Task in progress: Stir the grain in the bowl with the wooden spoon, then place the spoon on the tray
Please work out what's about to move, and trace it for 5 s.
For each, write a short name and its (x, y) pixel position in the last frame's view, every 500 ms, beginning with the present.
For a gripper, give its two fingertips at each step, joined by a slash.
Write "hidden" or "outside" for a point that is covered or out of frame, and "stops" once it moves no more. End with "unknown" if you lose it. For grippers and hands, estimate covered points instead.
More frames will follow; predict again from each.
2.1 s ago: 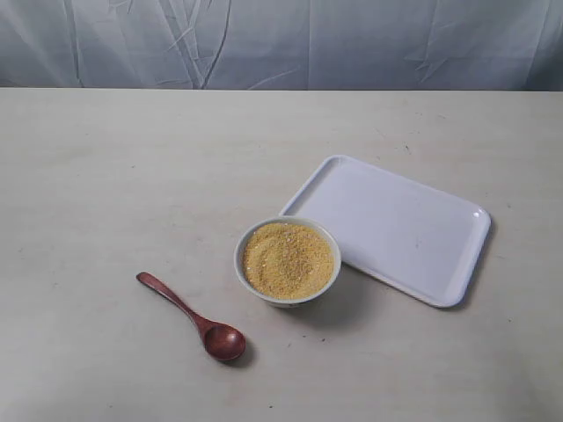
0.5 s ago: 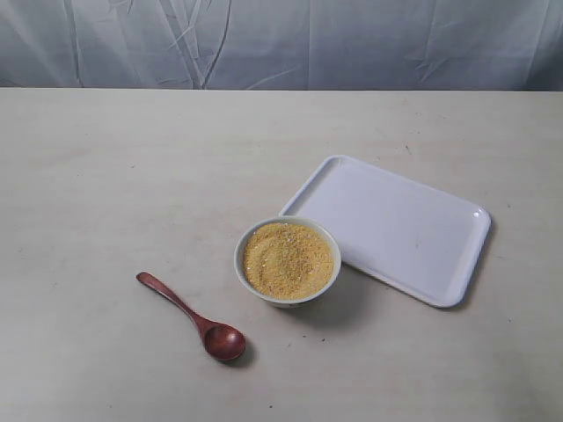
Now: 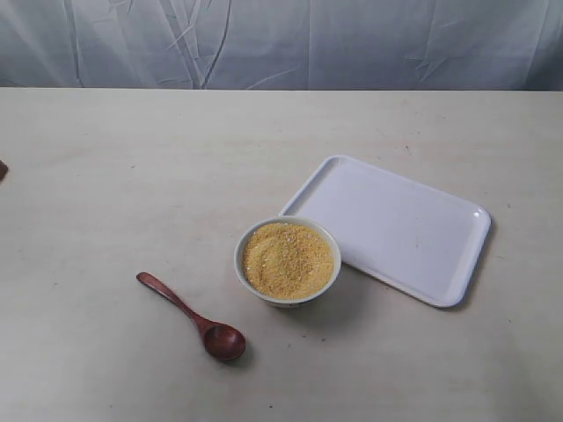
dark red wooden spoon: (197, 320) (197, 320) (197, 320) (197, 320) (197, 320) (206, 280) (236, 225) (270, 235) (280, 240) stops
robot's left gripper: (1, 170)/(2, 170) (135, 245)/(135, 246) (168, 277)/(164, 283) (188, 281)/(169, 305) (183, 290)/(164, 312) (162, 274)/(153, 285) (210, 196)/(202, 207) (241, 215)/(235, 226) (251, 212)/(239, 234) (245, 175)/(242, 204) (191, 161)/(191, 162)

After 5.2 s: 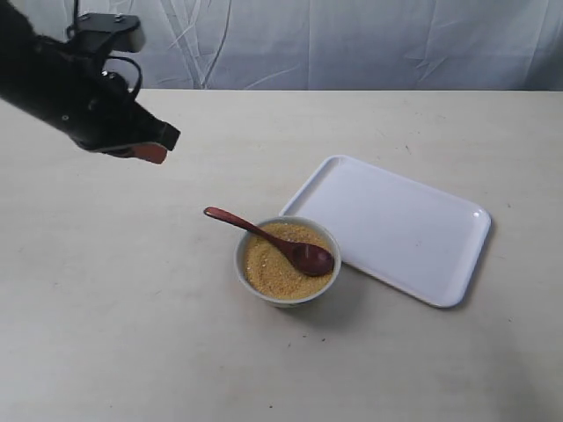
dark red wooden spoon: (277, 244) (277, 244) (277, 244) (277, 244) (277, 244) (277, 244) (277, 244) (278, 244) (288, 240) (286, 225) (268, 204)
robot's left gripper: (165, 153)/(165, 154) (180, 206)/(180, 205) (156, 227)/(160, 223) (172, 232)/(192, 207) (196, 235)/(214, 209) (222, 230)/(242, 207) (234, 218)/(246, 204) (245, 203)/(250, 197) (254, 195)/(257, 190) (259, 171)/(262, 166) (245, 146)/(249, 143)

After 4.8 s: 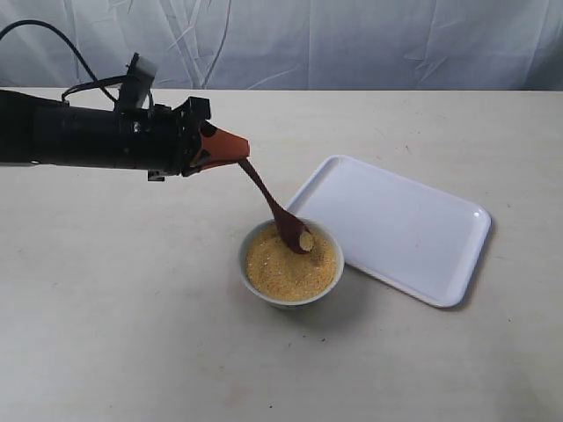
dark red wooden spoon: (274, 206) (259, 201) (253, 211) (252, 220) (256, 223) (261, 210) (261, 219) (269, 219) (267, 207) (263, 229) (267, 234)
robot's left gripper: (246, 154)/(250, 150) (245, 143)/(250, 142) (247, 139)/(253, 141) (247, 176)/(253, 176) (248, 171)/(254, 170) (246, 139)/(252, 138) (248, 169)/(254, 168) (255, 166)/(261, 165) (250, 139)/(256, 138) (249, 174)/(255, 174) (258, 183)/(263, 183)

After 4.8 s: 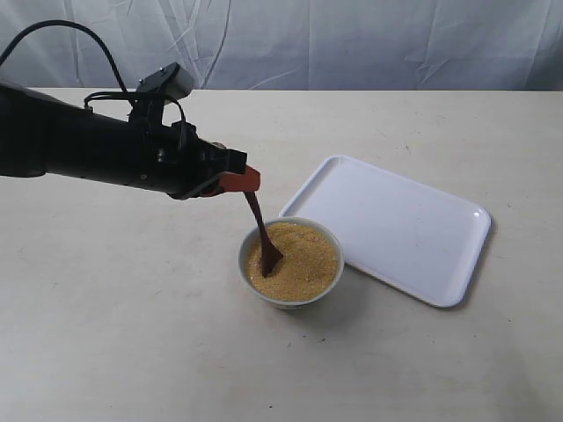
dark red wooden spoon: (264, 236) (271, 231) (274, 211) (277, 214) (280, 227) (278, 224) (259, 213) (270, 227) (271, 218) (271, 200) (274, 189)
robot's left gripper: (255, 183)/(261, 183) (260, 177)/(266, 176) (257, 149)/(263, 148) (259, 141)/(264, 141) (267, 172)/(272, 172) (268, 160)/(274, 161) (250, 154)/(255, 156) (263, 175)/(268, 176) (265, 155)/(270, 156) (258, 151)/(264, 152) (259, 129)/(265, 130)

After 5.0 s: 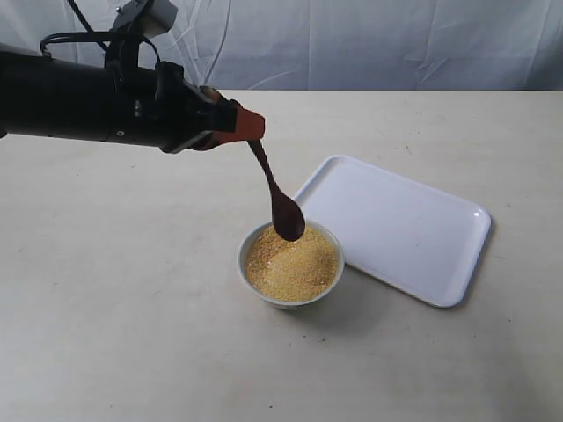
dark red wooden spoon: (274, 189) (340, 180) (372, 184) (387, 195) (395, 203) (386, 207) (380, 216) stops
robot's left gripper: (260, 126)/(266, 126) (304, 108)/(310, 104) (371, 130)/(378, 126) (369, 156)/(376, 150) (370, 163)/(391, 143) (342, 183)/(365, 167) (309, 192)/(333, 182) (263, 146)/(263, 146) (135, 119)/(135, 119) (30, 169)/(31, 170) (14, 154)/(14, 154)

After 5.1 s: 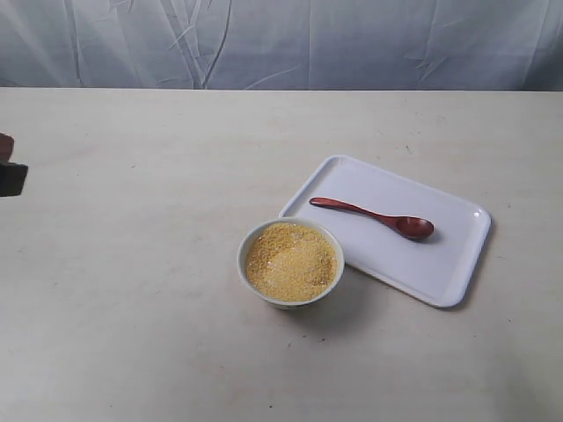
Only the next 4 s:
robot's left gripper: (4, 146)/(5, 146) outside outside outside outside stops

